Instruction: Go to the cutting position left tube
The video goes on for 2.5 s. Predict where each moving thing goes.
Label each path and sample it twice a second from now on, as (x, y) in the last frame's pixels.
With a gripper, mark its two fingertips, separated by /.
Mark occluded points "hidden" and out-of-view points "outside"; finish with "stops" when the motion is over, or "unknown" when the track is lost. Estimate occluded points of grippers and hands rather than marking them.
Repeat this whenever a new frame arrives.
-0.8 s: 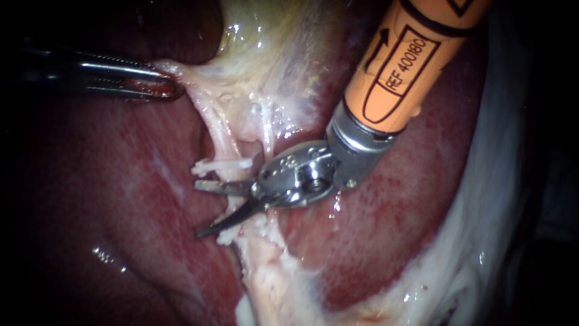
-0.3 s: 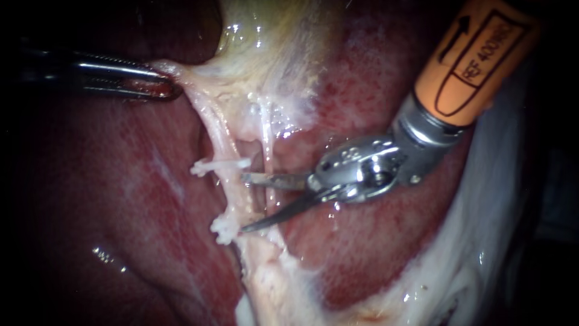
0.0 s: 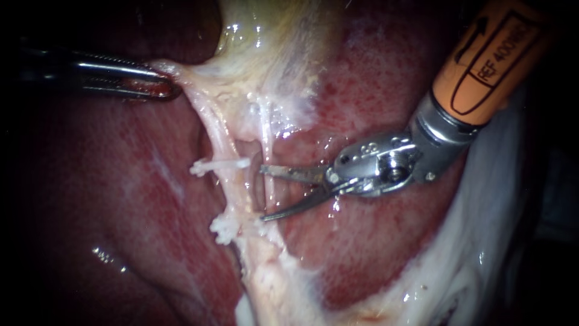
pale duct with white clips: (232, 177) (232, 177) (232, 177) (231, 178) (226, 180) (219, 182)
right gripper: (261, 169)/(261, 218) (253, 173)/(255, 217) (246, 180)/(241, 217) (218, 182)/(218, 221) (189, 184)/(195, 225) (170, 188)/(175, 229)

